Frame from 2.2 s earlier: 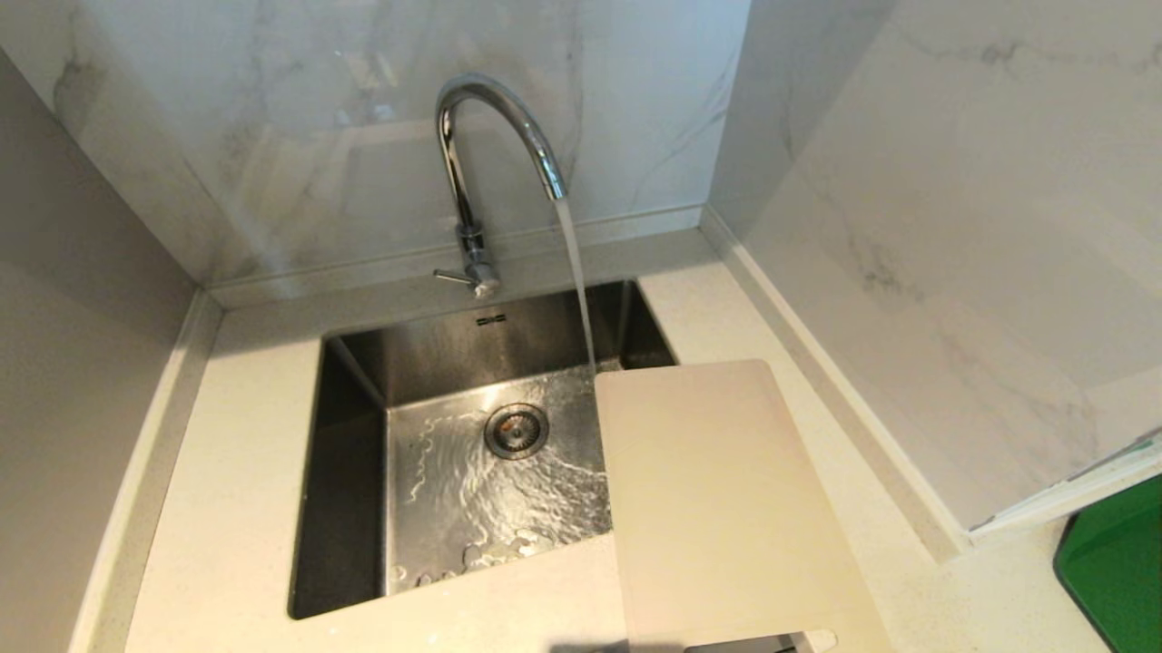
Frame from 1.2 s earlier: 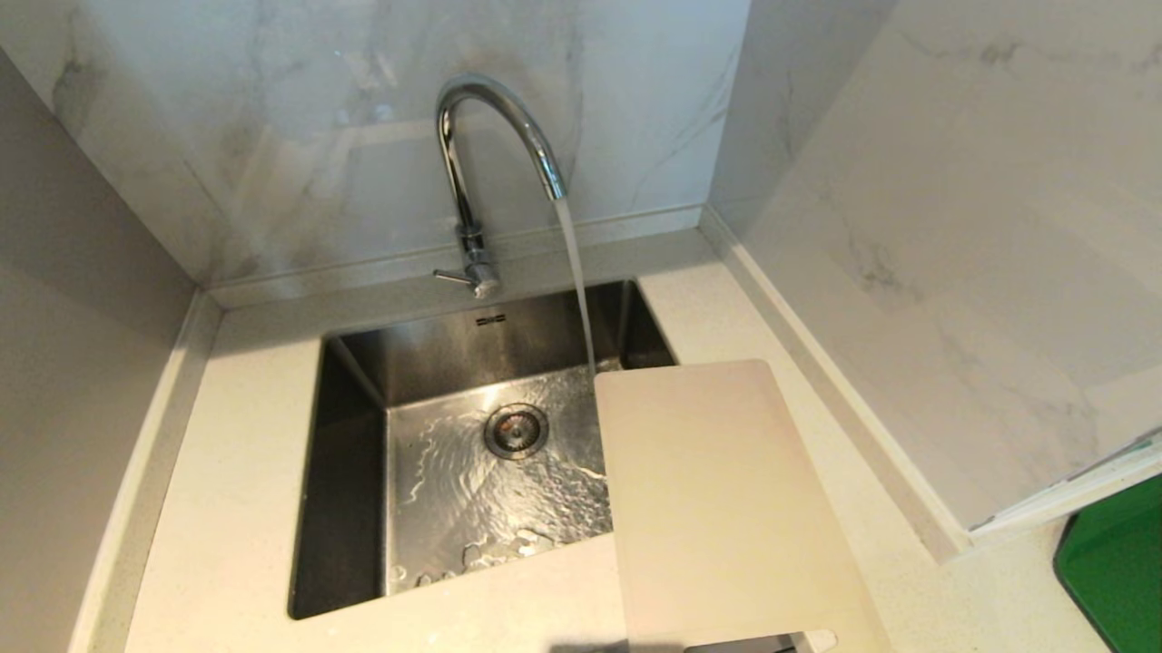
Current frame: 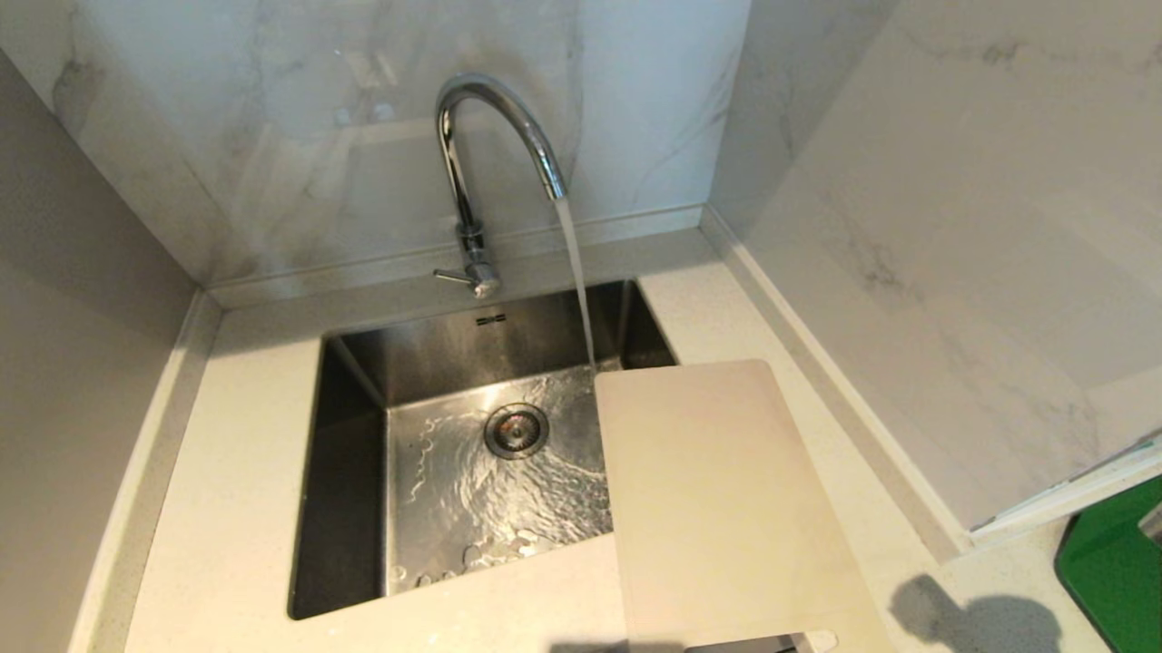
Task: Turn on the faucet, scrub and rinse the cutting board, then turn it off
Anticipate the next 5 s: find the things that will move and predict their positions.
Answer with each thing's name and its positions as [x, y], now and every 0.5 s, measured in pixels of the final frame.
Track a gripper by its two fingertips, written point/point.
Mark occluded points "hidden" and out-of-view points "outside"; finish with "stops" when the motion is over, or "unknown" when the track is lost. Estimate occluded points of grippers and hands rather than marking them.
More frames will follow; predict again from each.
robot's right gripper: outside outside outside outside outside outside outside/[823, 648] outside/[804, 647] outside/[793, 616] outside/[790, 628] outside/[789, 649]

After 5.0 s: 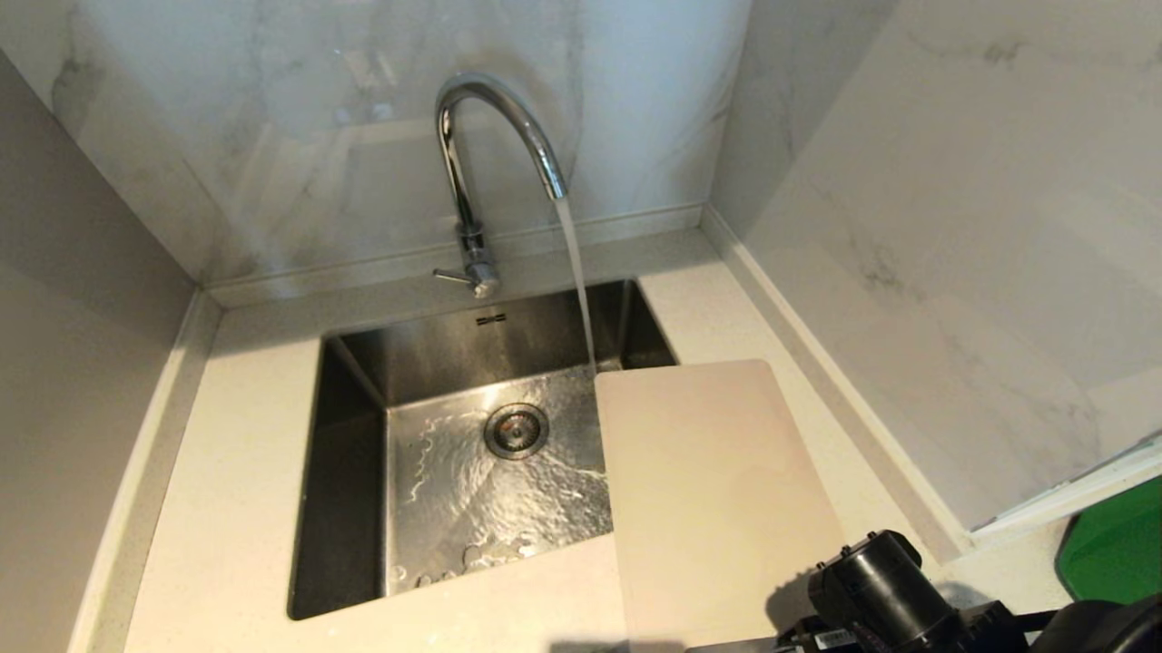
beige cutting board: [728, 524] [728, 524] [728, 524] [728, 524] [728, 524] [728, 524] [728, 524] [728, 524] [729, 528] [735, 538] [739, 547]
robot's right gripper: outside/[789, 649] outside outside outside outside outside outside outside outside outside outside

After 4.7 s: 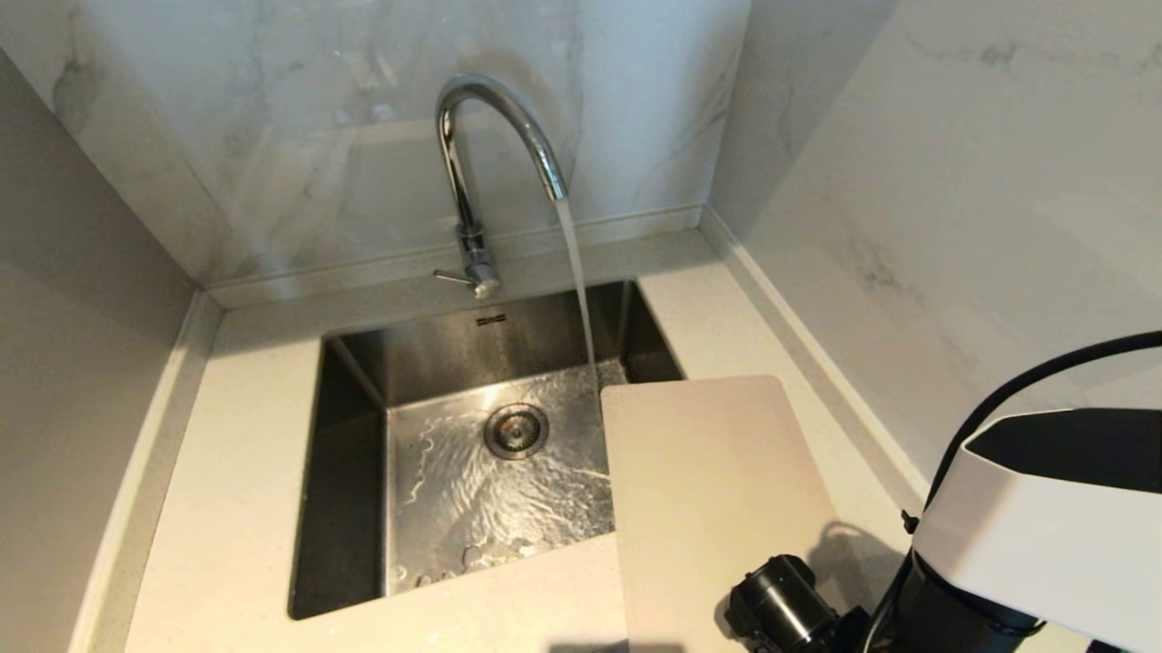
beige cutting board: [737, 542] [741, 549] [753, 550] [757, 531] [748, 502] [741, 489] [731, 466] [733, 441] [735, 415] [726, 445] [716, 474]
robot's right gripper: outside outside outside outside [800, 627]/[793, 608] [806, 602]/[797, 587] [799, 552]/[794, 540] [794, 490]/[790, 481] [785, 476]/[782, 467] [783, 511]/[778, 502] [818, 523]/[810, 514]

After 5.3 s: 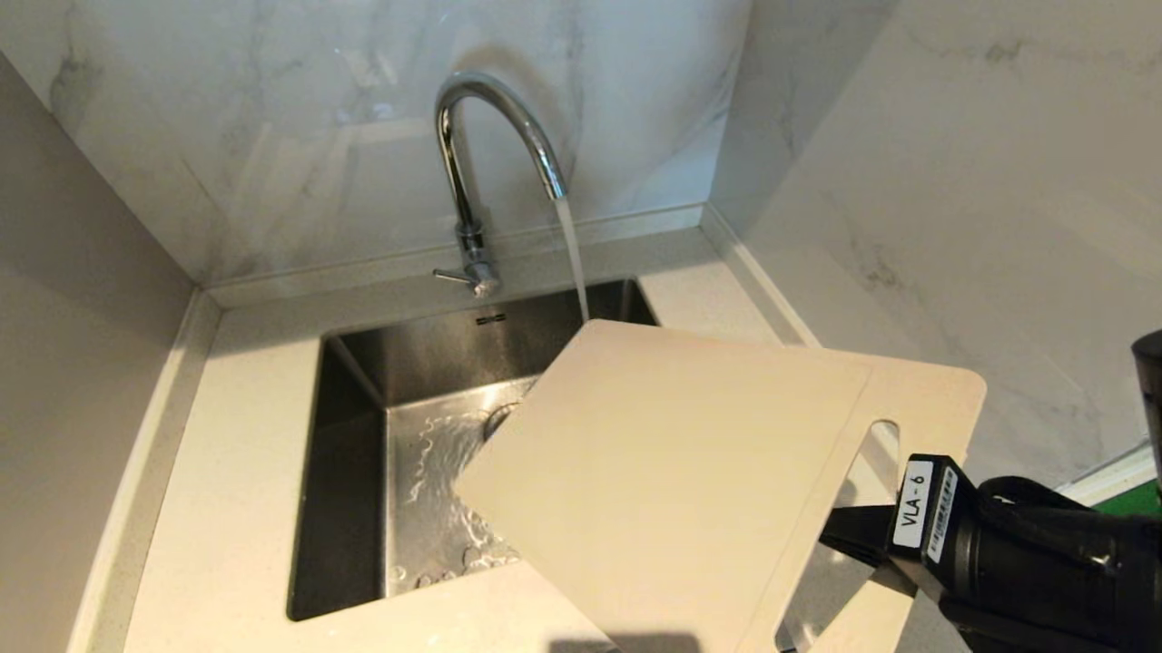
beige cutting board: [710, 493] [668, 496] [643, 492] [628, 447] [612, 424] [591, 425] [571, 427] [552, 414] [553, 412] [558, 397] [567, 392]
robot's right gripper: [814, 527]/[805, 519] [784, 509]/[775, 502] [743, 482]/[733, 477] [735, 421]/[725, 418] [698, 375]/[689, 371] [661, 379]/[652, 376] [651, 397]/[642, 395] [633, 389]/[625, 387] [632, 386]/[624, 384] [628, 377]/[621, 374] [646, 377]/[639, 375]

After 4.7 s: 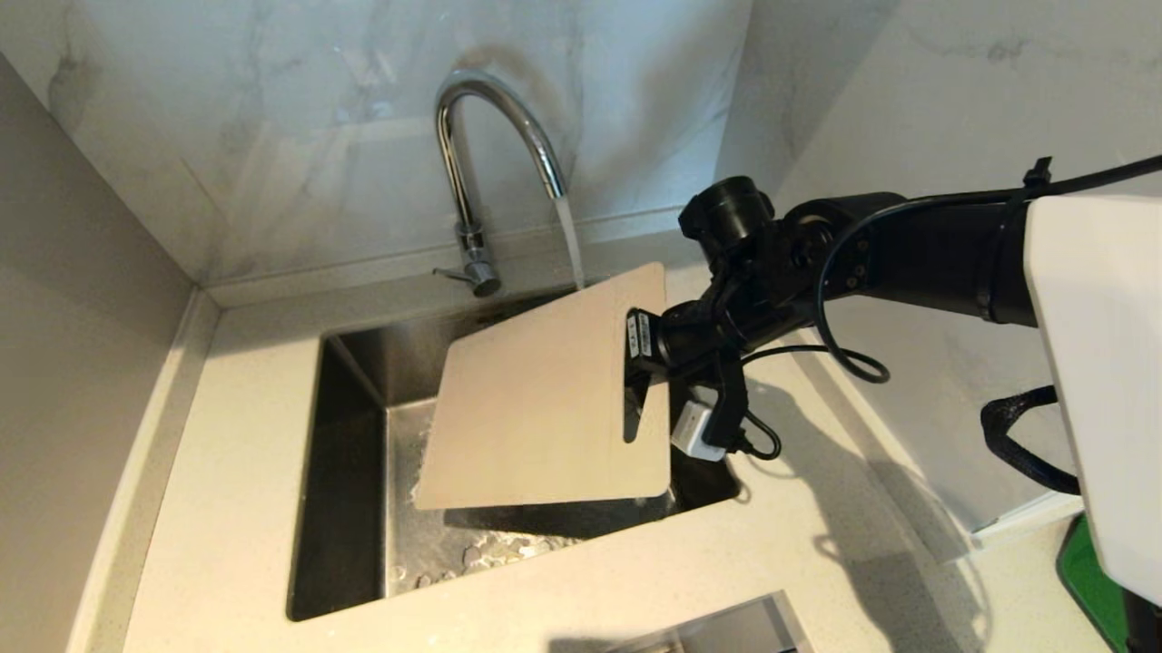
beige cutting board: [554, 399] [574, 388] [590, 389] [592, 384] [584, 375] [565, 380] [545, 377] [539, 378] [513, 382] [491, 374] [478, 348]
robot's right gripper: [629, 380]/[623, 378] [653, 375]/[647, 373] [657, 379]/[651, 376] [659, 374]/[653, 372] [653, 362]/[647, 360] [636, 367]/[630, 365] [621, 362]/[616, 360] [615, 365]/[609, 363] [600, 379]/[594, 377] [582, 351]/[575, 348] [578, 329]/[571, 326]

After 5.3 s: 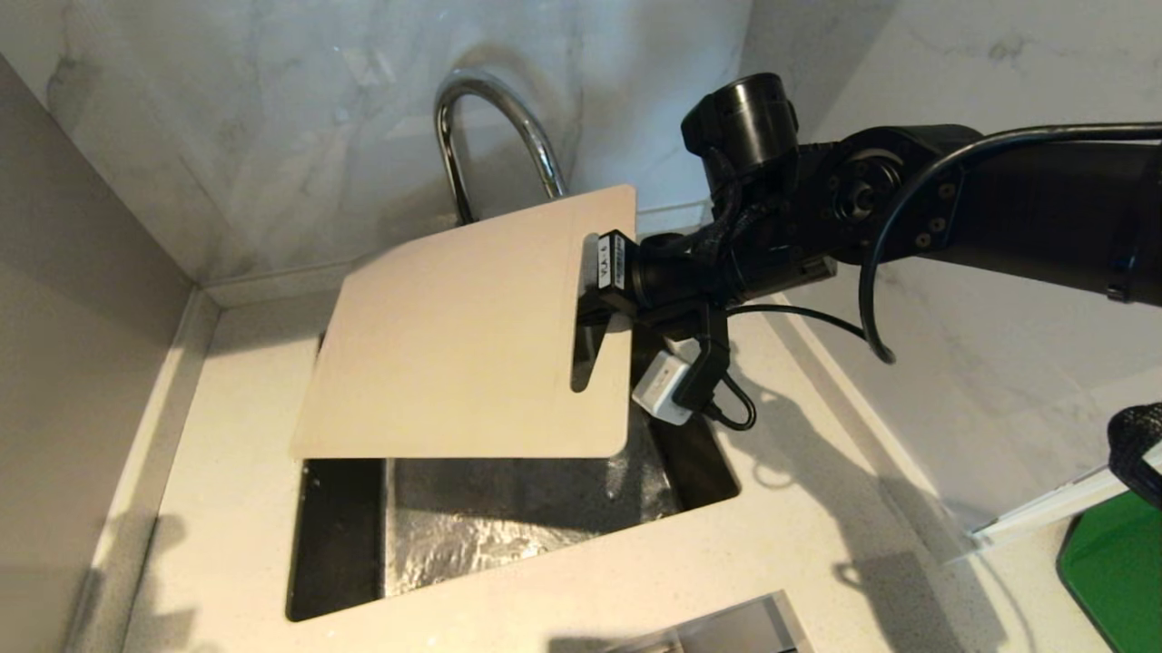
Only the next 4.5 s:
beige cutting board: [474, 336] [456, 338] [438, 339] [422, 345] [415, 365] [409, 384] [416, 396] [457, 403] [474, 403] [470, 400]
green and yellow sponge: hidden hidden hidden [42, 187] [227, 233] [393, 277] [467, 306] [460, 327] [402, 363] [344, 392]
robot's left gripper: outside outside outside [28, 179]/[32, 179] [218, 230]/[222, 229] [408, 269]/[411, 267] [482, 296]/[484, 294] [463, 329]/[465, 328] [406, 360]/[408, 359] [337, 394]/[338, 393]
robot's right gripper: [576, 320]/[569, 316] [566, 322]/[559, 318] [560, 304]/[553, 300] [536, 328]/[528, 324] [531, 340]/[523, 336] [531, 358]/[523, 354] [536, 368]/[528, 364] [540, 365]/[533, 362] stops

